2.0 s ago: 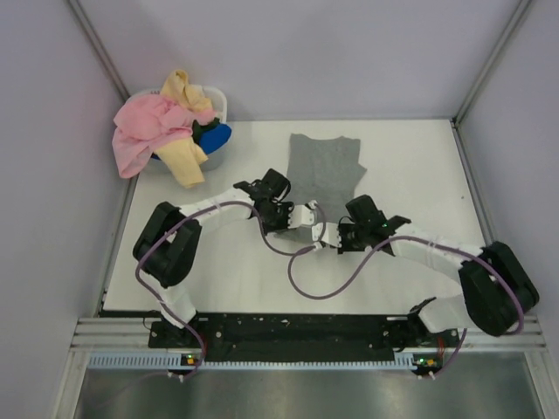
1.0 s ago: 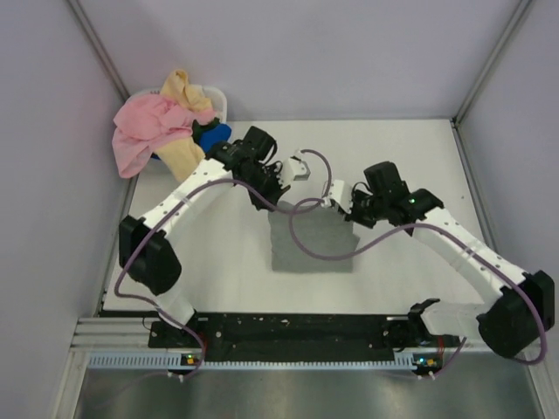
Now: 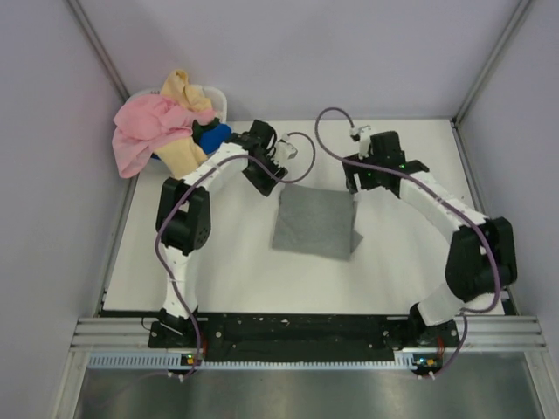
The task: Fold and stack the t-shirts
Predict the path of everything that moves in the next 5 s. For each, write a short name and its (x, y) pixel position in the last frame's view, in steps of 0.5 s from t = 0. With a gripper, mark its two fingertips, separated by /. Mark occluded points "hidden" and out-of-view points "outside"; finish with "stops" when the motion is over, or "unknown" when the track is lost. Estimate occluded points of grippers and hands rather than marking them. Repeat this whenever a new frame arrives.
robot's left gripper: (259, 184)/(269, 195) (265, 209)/(273, 216) (272, 220)/(276, 223) (271, 219)/(275, 223) (268, 206)/(273, 212) (271, 205)/(277, 211) (271, 205)/(277, 211) (271, 205)/(277, 211) (271, 205)/(277, 211) (271, 205)/(276, 210) (269, 199)/(275, 205)
robot's right gripper: (349, 185)/(370, 177) (359, 231)/(374, 237) (359, 236)/(359, 236) (350, 211)/(350, 211) (350, 212)/(350, 212) (340, 213)/(340, 213) (336, 210)/(337, 212) (348, 202)/(357, 206) (340, 202)/(362, 211) (350, 211)/(350, 211) (354, 214)/(354, 214)

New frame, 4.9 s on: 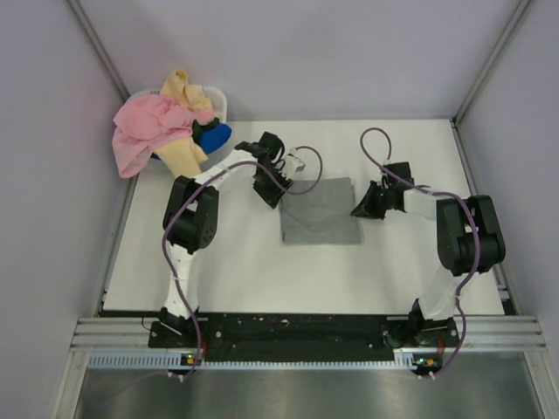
grey t-shirt: (320, 212) (320, 212) (321, 212) (322, 212) (325, 211) (343, 202) (384, 181) (412, 164) (422, 158) stops
robot's left gripper: (269, 201)/(275, 207) (295, 224)/(299, 231) (286, 230)/(290, 236) (274, 221)/(279, 228) (264, 210)/(270, 217) (259, 207)/(265, 213) (251, 203)/(261, 214) (246, 200)/(257, 212) (245, 197)/(257, 210) (230, 195)/(248, 215) (204, 227)/(228, 243)
robot's right gripper: (353, 214)/(354, 214) (357, 211)/(363, 214) (344, 223)/(348, 224) (352, 200)/(365, 205) (348, 201)/(349, 202) (366, 188)/(366, 188) (409, 177)/(409, 178) (436, 157)/(436, 157) (444, 147)/(472, 152) (426, 111)/(456, 115) (375, 212)/(402, 211)

